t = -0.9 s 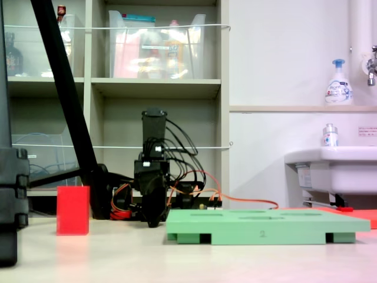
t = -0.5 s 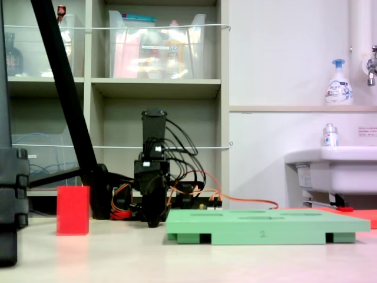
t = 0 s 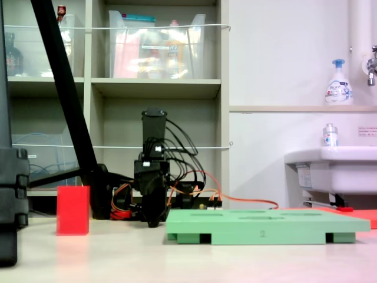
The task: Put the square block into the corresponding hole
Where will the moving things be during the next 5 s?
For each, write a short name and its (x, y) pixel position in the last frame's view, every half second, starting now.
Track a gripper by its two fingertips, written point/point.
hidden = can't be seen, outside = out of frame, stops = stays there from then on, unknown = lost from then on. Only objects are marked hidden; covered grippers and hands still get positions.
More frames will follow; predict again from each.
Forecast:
red square block: (73, 210) (73, 210) (73, 210) (73, 210) (73, 210) (73, 210) (77, 210) (83, 208) (93, 201) (116, 193) (157, 186)
black robot gripper: (152, 226)/(154, 226) (130, 197)/(151, 205) (108, 168)/(148, 183) (84, 150)/(141, 177) (64, 162)/(131, 197) (41, 180)/(116, 213) (40, 198)/(105, 217) (59, 210)/(102, 214) (74, 202)/(112, 205) (99, 192)/(135, 195) (140, 185)/(176, 187)

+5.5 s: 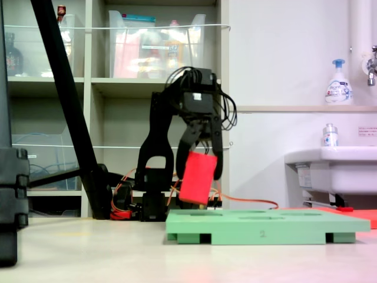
red square block: (198, 178) (199, 184) (202, 187) (207, 197) (209, 205) (206, 210) stops
black robot gripper: (180, 178)/(217, 179) (181, 184)/(218, 186) (184, 187)/(222, 189) (189, 197)/(226, 199) (189, 206)/(228, 208) (181, 208)/(227, 214) (165, 208)/(203, 216) (149, 209)/(179, 218) (134, 209)/(156, 221) (147, 221)/(155, 225) (152, 226)/(154, 226)

